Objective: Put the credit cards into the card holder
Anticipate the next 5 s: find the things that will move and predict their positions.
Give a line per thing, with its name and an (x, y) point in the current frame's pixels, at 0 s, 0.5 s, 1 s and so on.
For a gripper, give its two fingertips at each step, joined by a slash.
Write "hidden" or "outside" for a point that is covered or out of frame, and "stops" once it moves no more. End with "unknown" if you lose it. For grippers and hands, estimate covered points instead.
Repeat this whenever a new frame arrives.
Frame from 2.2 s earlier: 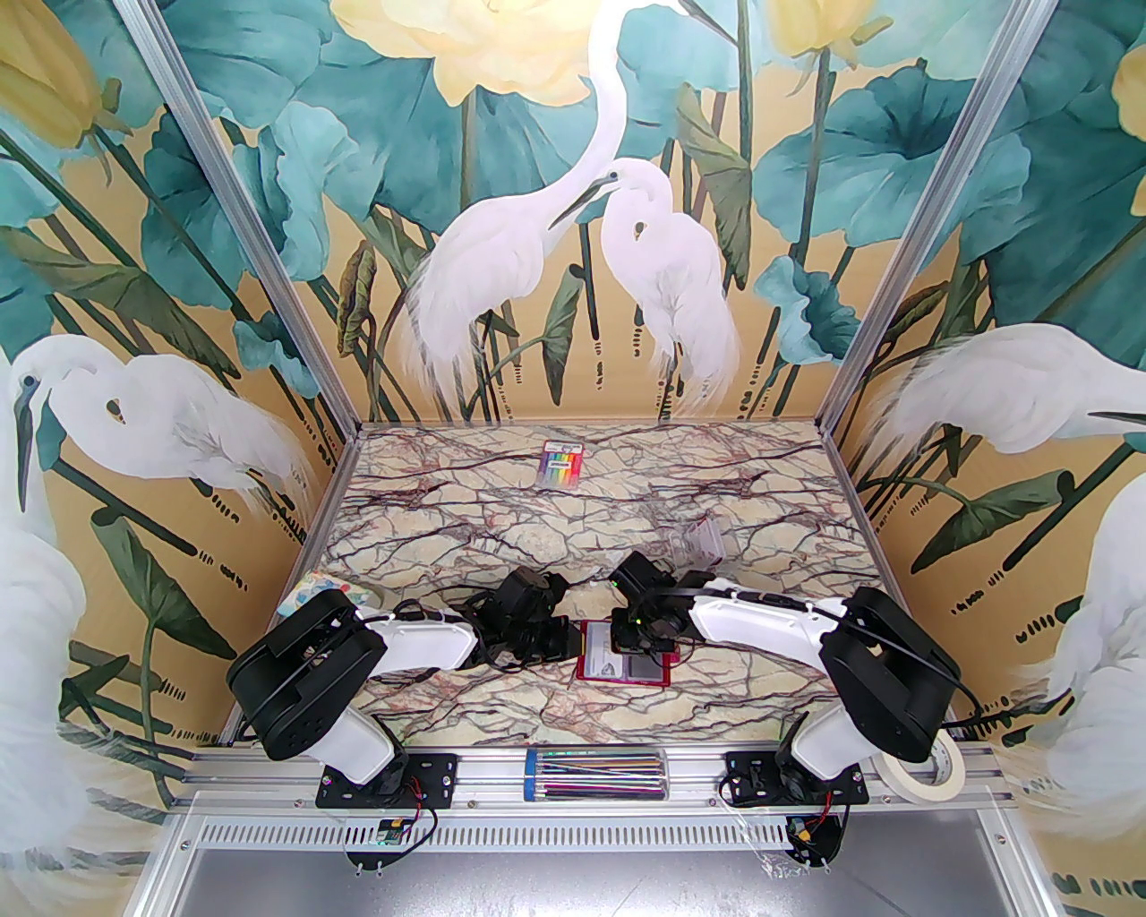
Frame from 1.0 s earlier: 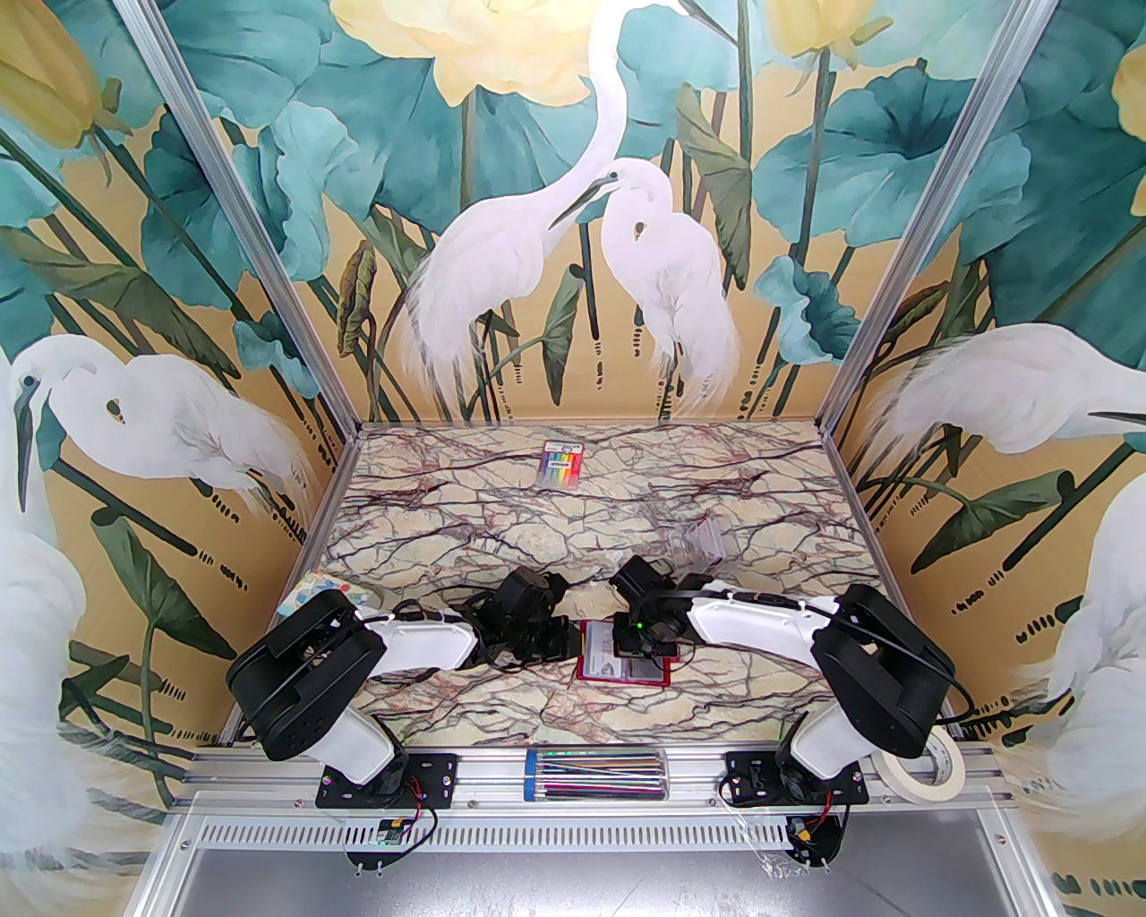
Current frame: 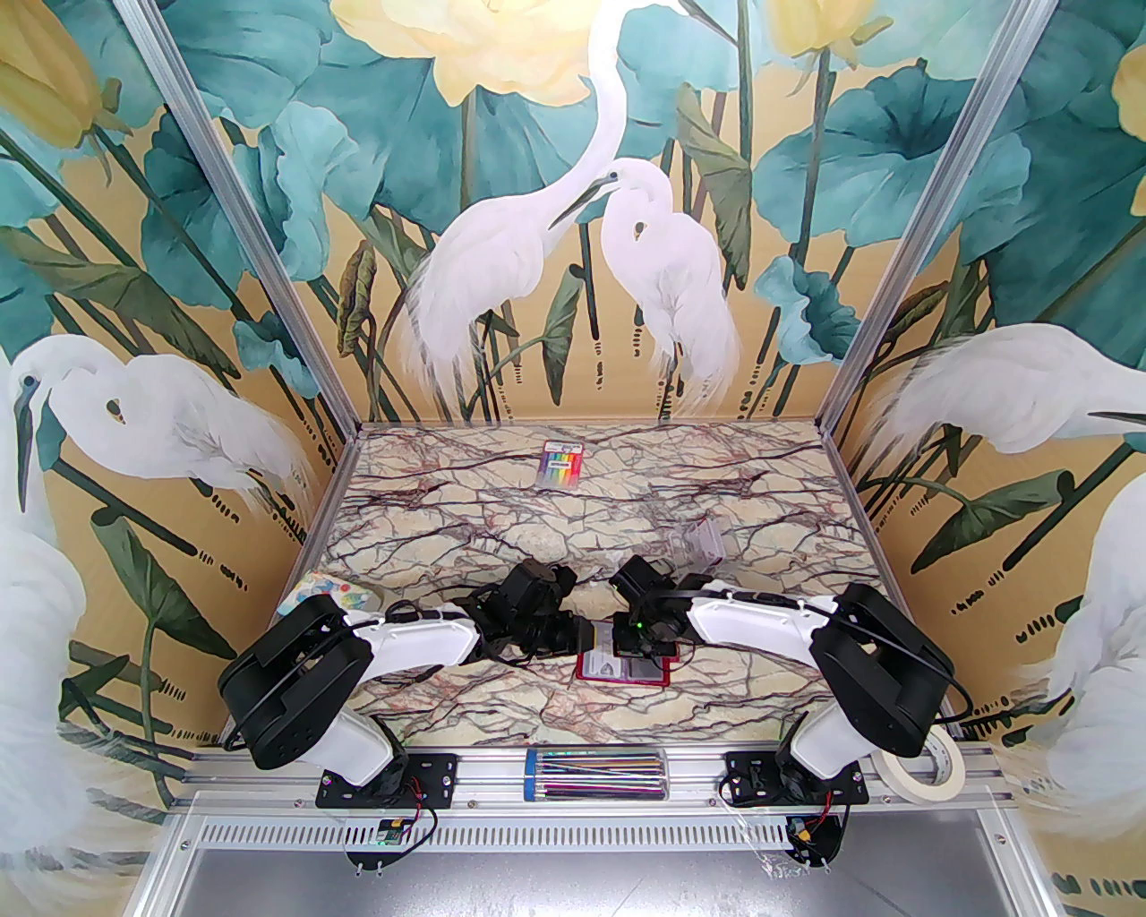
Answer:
left gripper: (595, 632)/(595, 638) (596, 633)/(596, 638) (598, 634)/(598, 639) (604, 634)/(604, 639) (628, 637)/(628, 642) (642, 638)/(642, 643) (632, 637)/(632, 642) (615, 635)/(615, 641) (600, 634)/(600, 639) stops
right gripper: (616, 641)/(620, 648) (616, 641)/(620, 648) (616, 641)/(620, 648) (612, 638)/(615, 646) (641, 628)/(645, 636) (664, 627)/(669, 634) (675, 609)/(681, 615) (683, 587)/(691, 592) (691, 566)/(700, 570) (692, 544)/(703, 547) (694, 530)/(707, 532)

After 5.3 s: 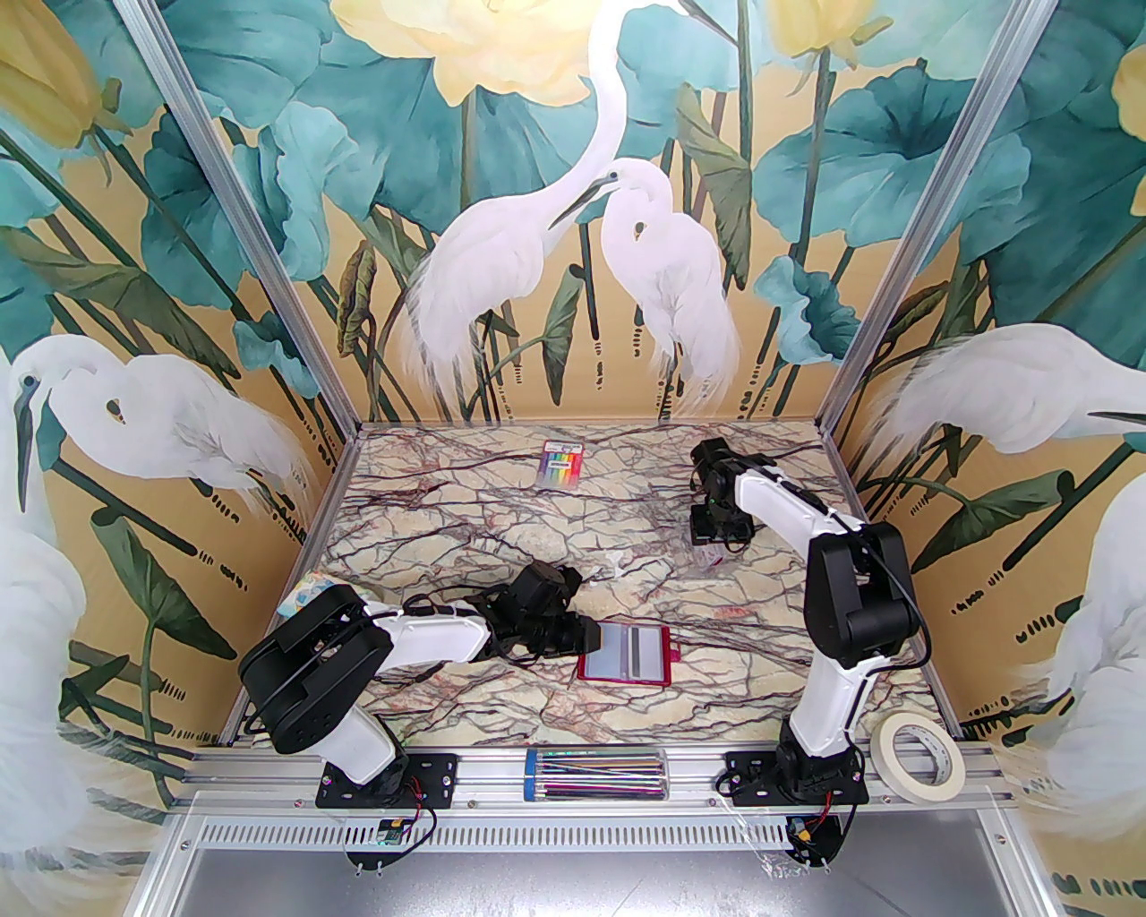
white card with pink pattern: (707, 543) (711, 543) (714, 543) (718, 543) (721, 542) (725, 541) (719, 536) (692, 558) (653, 587) (617, 609) (610, 608)
clear plastic card stand: (698, 545) (702, 545) (705, 545) (709, 545) (715, 545) (723, 545) stops
left gripper: (600, 634)/(600, 639) (600, 634)/(600, 639) (600, 634)/(600, 639) (600, 634)/(600, 639) (600, 634)/(600, 639) (600, 634)/(600, 639) (599, 633)/(599, 638) (603, 619)/(599, 626) (605, 617)/(598, 615) stops
right gripper: (697, 536)/(709, 536) (701, 536)/(712, 536) (705, 536)/(715, 536) (709, 536)/(718, 536) (714, 534)/(721, 535) (718, 532)/(723, 534) (714, 529)/(718, 532) (696, 556)/(700, 559) (662, 587)/(665, 590) (627, 609)/(629, 612) (623, 608)/(628, 606)

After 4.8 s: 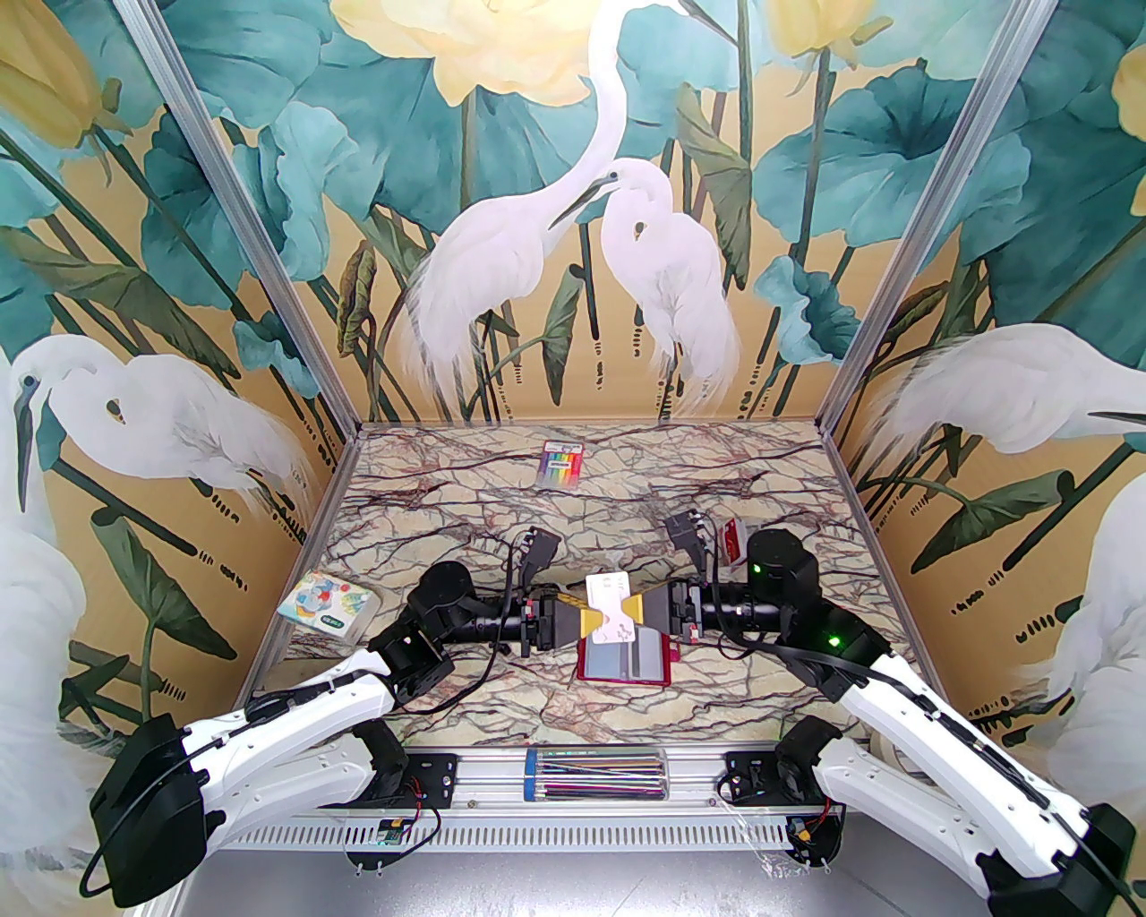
white card with pink pattern: (611, 607) (609, 609) (611, 616) (611, 616) (610, 617) (610, 618) (609, 620) (610, 614) (620, 623) (631, 637) (636, 645)
left gripper: (603, 620)/(596, 611) (602, 620)/(600, 616) (602, 627)/(600, 621) (602, 627)/(600, 621) (602, 627)/(599, 621) (602, 628)/(598, 620) (602, 629)/(596, 620) (575, 612)/(568, 599) (577, 616)/(572, 608) (587, 625)/(585, 626) (593, 630)/(593, 636)
right gripper: (621, 607)/(623, 611) (625, 611)/(638, 596) (623, 616)/(636, 604) (622, 619)/(632, 609) (621, 622)/(630, 614) (621, 622)/(627, 617) (621, 623)/(625, 620) (620, 619)/(623, 617) (629, 624)/(632, 624) (640, 631)/(643, 635) (645, 636)/(649, 641)

